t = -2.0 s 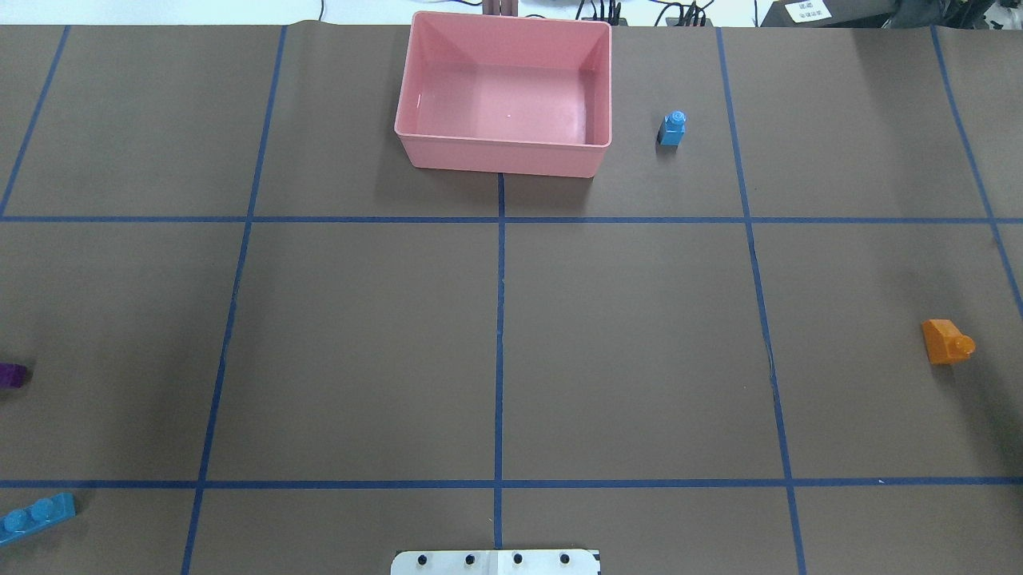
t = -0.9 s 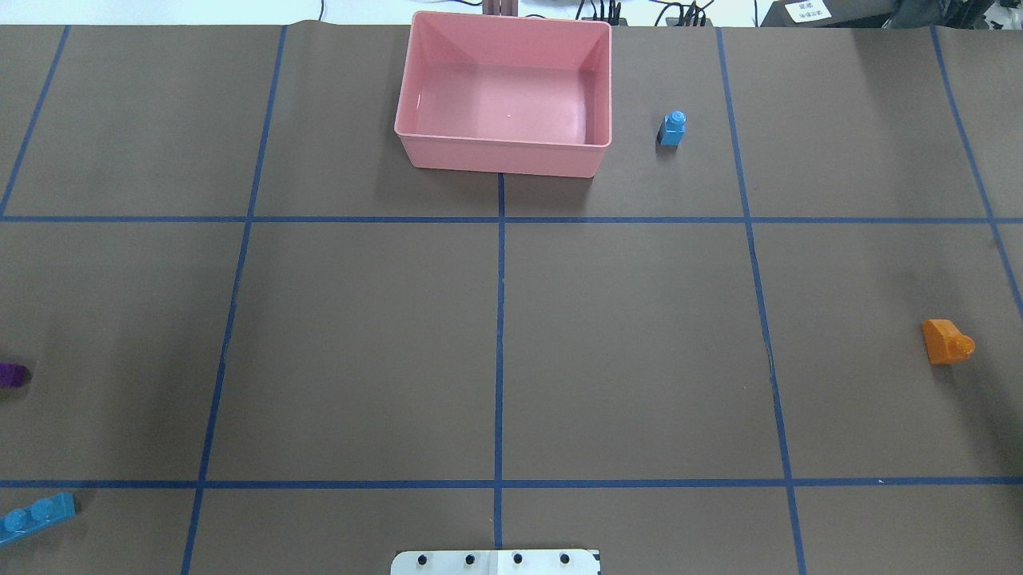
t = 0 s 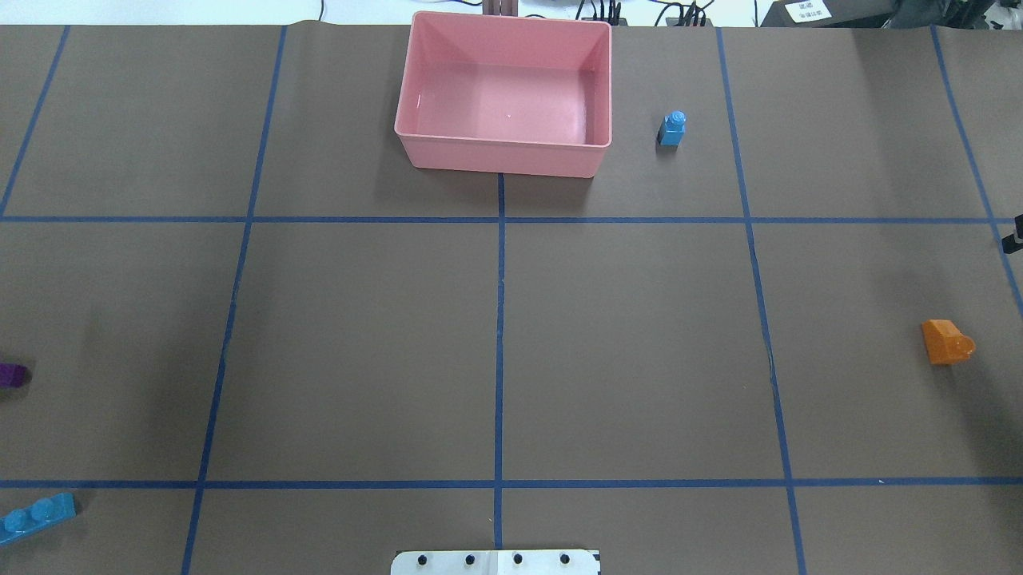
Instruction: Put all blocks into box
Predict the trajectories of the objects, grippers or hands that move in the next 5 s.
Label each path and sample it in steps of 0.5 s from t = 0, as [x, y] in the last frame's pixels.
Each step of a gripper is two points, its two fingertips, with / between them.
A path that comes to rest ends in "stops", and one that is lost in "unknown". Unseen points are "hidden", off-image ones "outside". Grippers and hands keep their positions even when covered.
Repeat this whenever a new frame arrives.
long blue block: [35, 517] [35, 517] [35, 517] [35, 517] [35, 517] [35, 517] [50, 494] [74, 454] [99, 415] [179, 321] [294, 192]
robot's left gripper: outside outside/[17, 242] [49, 327]/[85, 366] [54, 441]/[77, 496] [19, 487]/[37, 547] [15, 493]/[32, 550] [20, 505]/[30, 542] [34, 506]/[40, 526] [97, 401]/[107, 419] [192, 252]/[207, 268] [313, 106]/[332, 117]
robot's right gripper: [1007, 248]/outside [976, 259]/outside [997, 287]/outside outside outside outside outside outside outside outside outside

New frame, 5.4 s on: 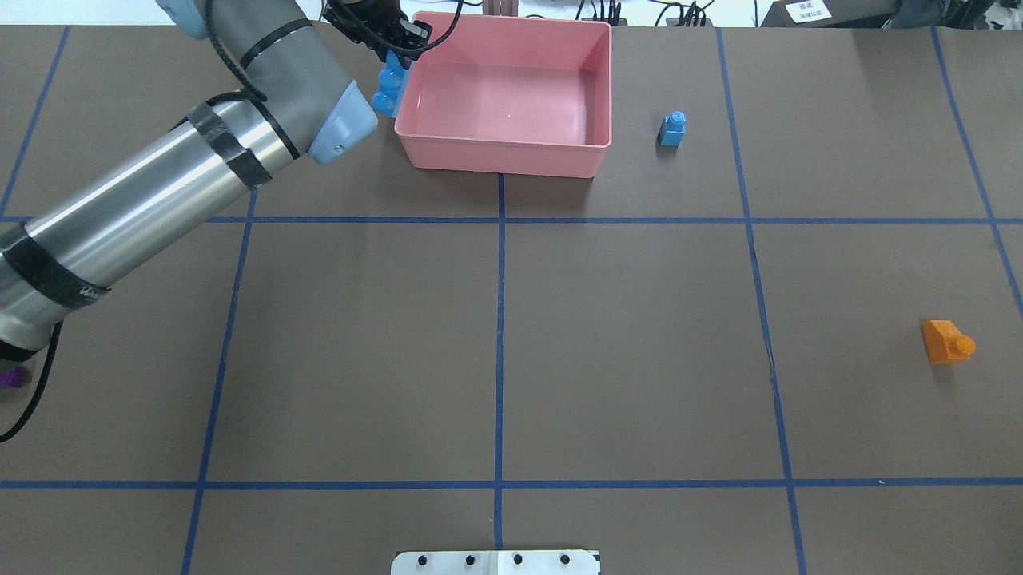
long blue block: [388, 86] [409, 93] [430, 100] [451, 107] stops
green block: hidden hidden hidden [935, 122] [738, 95] [558, 77] [524, 118] [511, 118] stops
purple block: [8, 375] [8, 375] [8, 375] [8, 375] [8, 375] [8, 375] [8, 375] [8, 375] [17, 364] [47, 332] [167, 232]
robot's left gripper: [388, 57]/[407, 63] [432, 44]/[451, 47] [425, 44]/[471, 54] [366, 56]/[418, 74] [217, 125]/[255, 161] [62, 223]/[89, 271] outside outside outside [40, 331]/[44, 350] [188, 212]/[203, 226]
robot's right gripper: outside outside outside [916, 120]/[935, 126] [666, 60]/[686, 68] [548, 75]/[567, 85] [516, 66]/[565, 92] [563, 50]/[616, 79] [612, 58]/[665, 87] [663, 79]/[715, 104] [807, 169]/[860, 184]

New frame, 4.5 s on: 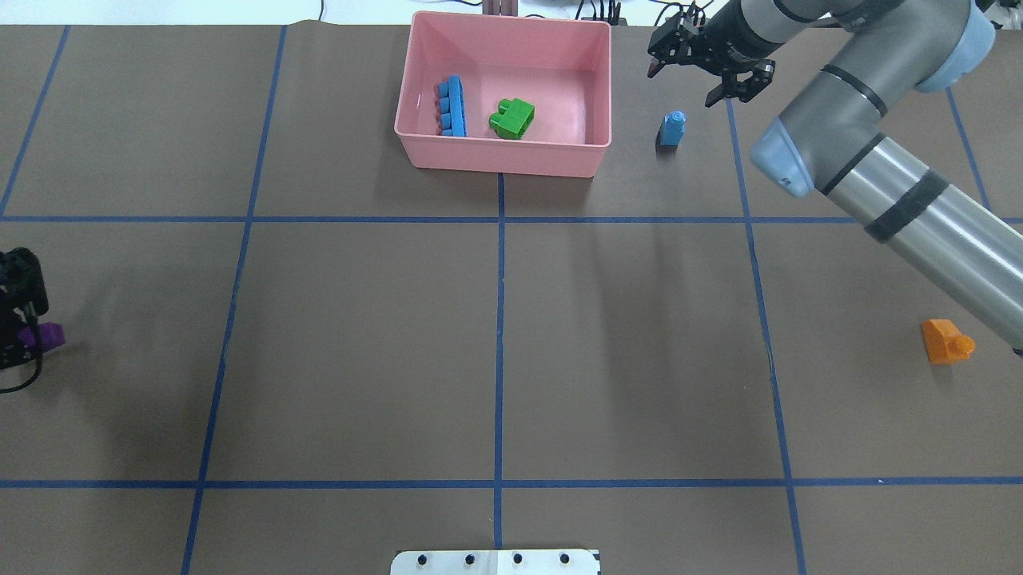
purple block: [38, 339] [159, 239] [281, 145] [361, 82] [397, 54] [437, 44] [492, 105] [480, 91] stops
orange block: [946, 340] [946, 340] [946, 340] [946, 340] [946, 340] [939, 339] [880, 280] [725, 99] [613, 43] [550, 93] [571, 99]
robot's left gripper: [31, 337]/[35, 357] [179, 219]/[194, 234] [301, 124]/[321, 132] [367, 64]/[389, 68] [398, 38]/[421, 39] [430, 28]/[452, 28] [441, 43]/[484, 42] [384, 34]/[444, 38] [216, 12]/[275, 29] [53, 30]/[110, 50] [22, 44]/[80, 64]
robot's right gripper: [654, 76]/[707, 102] [799, 161]/[851, 176] [892, 258]/[945, 266] [919, 311]/[974, 317] [910, 333]/[963, 339] [920, 345]/[944, 348] [861, 286]/[880, 288] [712, 106]/[734, 111] [593, 39]/[614, 46] [545, 55]/[577, 66] [595, 42]/[647, 59]

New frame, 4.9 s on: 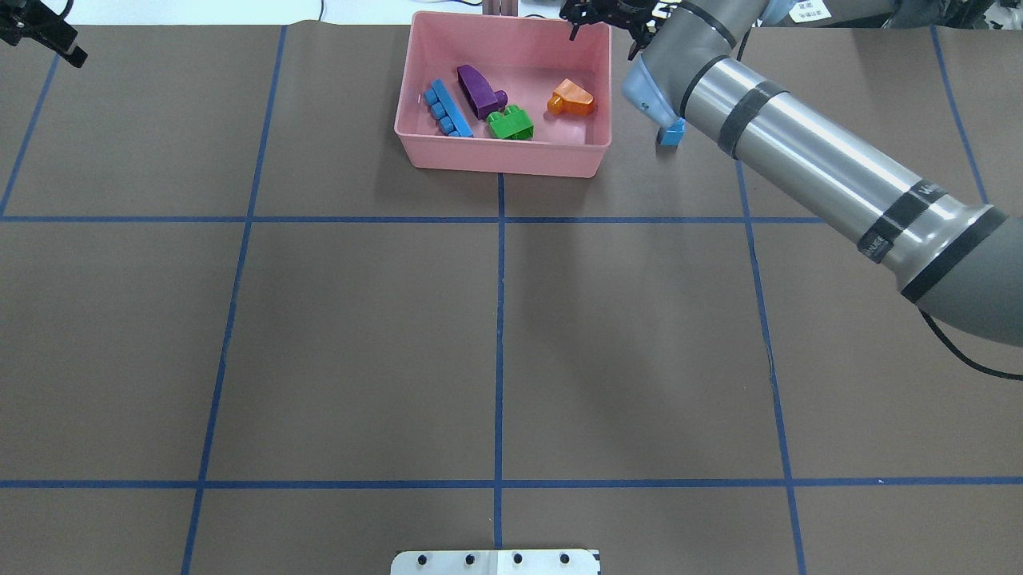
small blue block: [671, 129] [671, 129] [671, 129] [677, 127] [656, 118] [602, 105] [548, 92] [533, 99] stops
robot's left gripper: [22, 42]/[81, 62] [26, 45]/[84, 65] [29, 42]/[87, 62] [27, 44]/[86, 64] outside/[52, 92] outside outside outside outside outside outside
robot's right gripper: [574, 39]/[626, 57] [635, 67]/[687, 81] [651, 116]/[700, 126] [656, 141]/[691, 147] [674, 94]/[693, 99] [597, 40]/[618, 48] [530, 58]/[553, 68] [620, 46]/[677, 67] [877, 128]/[939, 137] outside outside

